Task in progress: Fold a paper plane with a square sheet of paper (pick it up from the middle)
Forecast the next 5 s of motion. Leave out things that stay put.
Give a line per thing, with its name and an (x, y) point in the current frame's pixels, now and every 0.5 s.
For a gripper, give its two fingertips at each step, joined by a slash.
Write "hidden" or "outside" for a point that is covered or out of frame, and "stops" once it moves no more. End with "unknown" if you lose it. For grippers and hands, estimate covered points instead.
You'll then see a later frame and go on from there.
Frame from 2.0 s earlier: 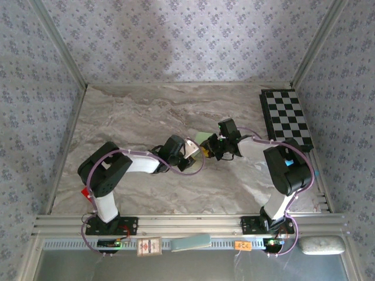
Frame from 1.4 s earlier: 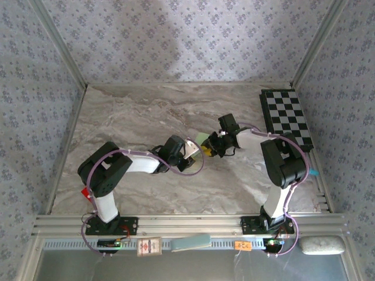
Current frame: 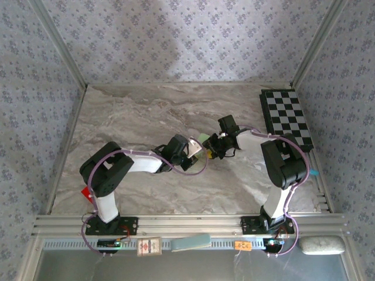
light green folded paper: (202, 147) (202, 147) (202, 146) (199, 146) (195, 145) (193, 145) (192, 144) (192, 144) (192, 144) (190, 145) (189, 146)
robot's left gripper: (194, 155)/(196, 158) (195, 157)/(196, 159) (195, 158)/(195, 158) (194, 155)/(194, 155) (194, 153)/(194, 153) (193, 152)/(193, 152) (192, 152)/(192, 152) (192, 152)/(192, 152) (192, 152)/(192, 152) (190, 154)/(191, 153) (188, 155)/(189, 154)
robot's right gripper: (202, 149)/(205, 154) (203, 145)/(210, 154) (209, 140)/(217, 150) (211, 139)/(220, 146) (203, 143)/(209, 147) (197, 143)/(205, 146) (196, 144)/(204, 146) (196, 145)/(204, 146) (194, 145)/(205, 147) stops

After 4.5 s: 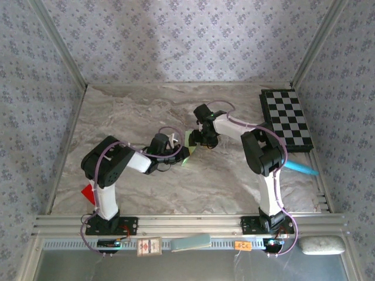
robot's left gripper: (190, 154)/(191, 153) (188, 155)/(189, 154) (188, 155)/(188, 155) (189, 153)/(189, 153) (188, 155)/(188, 155) (189, 154)/(189, 154) (188, 154)/(189, 153) (185, 155)/(188, 153) (182, 155)/(186, 152) (178, 155)/(182, 153) (180, 156)/(184, 155)

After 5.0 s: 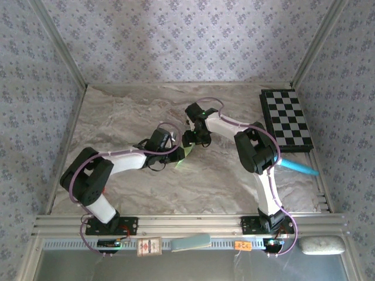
light green folded paper: (186, 148) (186, 148) (186, 148) (186, 148) (185, 147) (188, 147) (195, 147) (199, 147) (199, 148) stops
robot's left gripper: (180, 156)/(184, 155) (181, 157)/(184, 157) (181, 158)/(183, 158) (183, 158)/(183, 157) (184, 156)/(184, 156) (183, 157)/(183, 157) (190, 155)/(190, 155) (191, 155)/(191, 155) (190, 156)/(190, 156) (189, 156)/(193, 159) (189, 158)/(191, 161)
robot's right gripper: (188, 146)/(200, 144) (188, 146)/(200, 144) (187, 145)/(200, 144) (190, 143)/(201, 144) (191, 138)/(201, 138) (189, 140)/(200, 142) (196, 134)/(206, 142) (198, 141)/(207, 149) (201, 145)/(205, 148) stops

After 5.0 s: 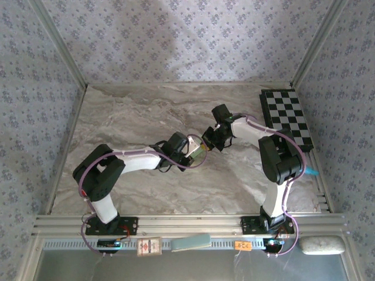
robot's right gripper: (203, 147)/(203, 147) (201, 145)/(205, 150) (204, 138)/(215, 148) (207, 141)/(217, 150) (204, 140)/(213, 145) (199, 141)/(206, 144) (193, 147)/(198, 150) (190, 144)/(195, 146) stops

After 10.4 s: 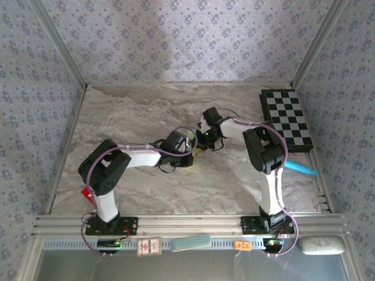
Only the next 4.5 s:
robot's right gripper: (193, 149)/(193, 149) (194, 151)/(195, 152) (195, 151)/(196, 152) (195, 151)/(197, 151) (201, 145)/(203, 146) (207, 141)/(208, 142) (217, 129)/(218, 130) (197, 145)/(197, 145) (199, 149)/(199, 149) (217, 136)/(217, 136)

